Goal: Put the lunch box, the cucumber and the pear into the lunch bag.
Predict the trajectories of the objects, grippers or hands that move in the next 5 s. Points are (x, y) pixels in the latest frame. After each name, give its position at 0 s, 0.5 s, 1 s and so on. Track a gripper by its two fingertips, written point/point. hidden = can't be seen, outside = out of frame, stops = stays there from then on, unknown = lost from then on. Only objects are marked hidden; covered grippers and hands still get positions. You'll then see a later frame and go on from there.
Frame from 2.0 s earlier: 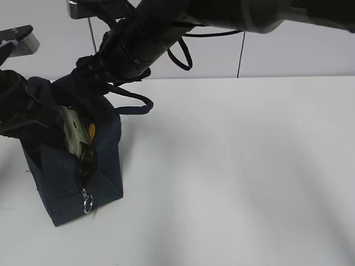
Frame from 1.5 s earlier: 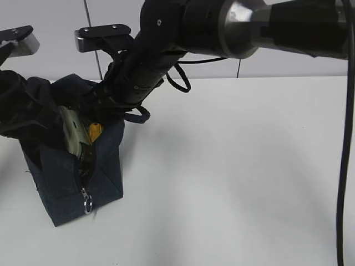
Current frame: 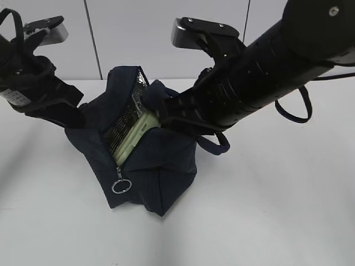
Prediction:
dark blue lunch bag: (139, 141) (142, 147) (144, 152) stops
light green lunch box: (137, 144) (142, 146) (146, 147) stops
robot's left gripper: (82, 110)/(83, 110) (62, 69)/(78, 72) (29, 74)/(47, 80) outside outside outside outside outside outside stops
robot's right gripper: (172, 133)/(174, 133) (156, 120)/(186, 110) (176, 106)/(206, 93) (170, 177)/(198, 143) (178, 159)/(192, 145) (148, 234)/(161, 214) (96, 261)/(121, 230) (84, 253)/(111, 227) (91, 246)/(117, 222) (88, 243)/(113, 221) (94, 234)/(120, 214)

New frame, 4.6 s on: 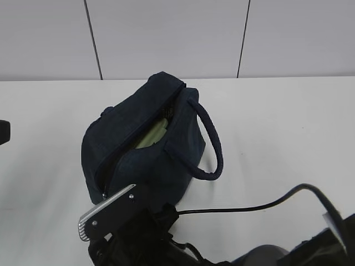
robot's left gripper: outside outside outside outside outside outside outside outside outside (3, 146)/(18, 157) (55, 177)/(64, 191)
robot's right gripper: (90, 242)/(115, 220) (89, 230)/(115, 211) (91, 225)/(117, 207) (100, 221)/(114, 211) (109, 215)/(109, 215) (110, 219)/(110, 219) (106, 214)/(106, 214) (103, 211)/(103, 211) (98, 195)/(98, 195) (88, 165)/(88, 165) (93, 159)/(93, 159)

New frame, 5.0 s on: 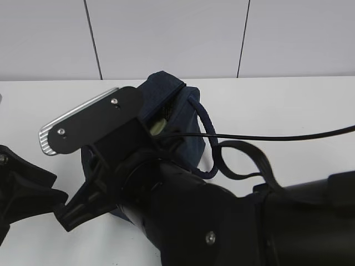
robot's left gripper: (55, 177)/(64, 191) (74, 163)/(81, 174) (81, 163)/(87, 176) (99, 166)/(104, 177) (107, 166)/(107, 167) (106, 166)/(107, 166) (107, 165)/(107, 165) (105, 169)/(105, 169) (104, 171)/(104, 171) stops
robot's right gripper: (93, 159)/(93, 159) (91, 157)/(91, 157) (91, 158)/(91, 158) (89, 160)/(89, 160) (85, 146)/(85, 146) (121, 121)/(121, 121) (122, 104)/(122, 104) (145, 76)/(145, 76) (177, 58)/(177, 58) (192, 68)/(192, 68) (201, 86)/(201, 86)

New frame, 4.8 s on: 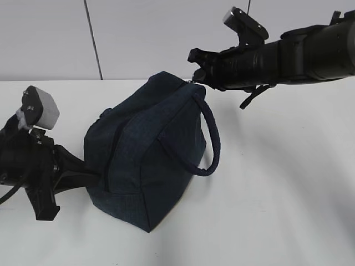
robot's left gripper: (102, 172)/(102, 173) (101, 172)/(101, 172) (100, 172)/(100, 172) (100, 171)/(100, 172) (97, 167)/(100, 174) (84, 144)/(92, 158) (32, 148)/(47, 156) outside/(7, 144) outside outside outside
robot's right gripper: (196, 77)/(196, 77) (197, 94)/(197, 94) (195, 96)/(195, 96) (193, 109)/(193, 109) (189, 110)/(197, 118) (198, 72)/(217, 80) (216, 61)/(236, 59) (303, 110)/(329, 104) outside outside outside

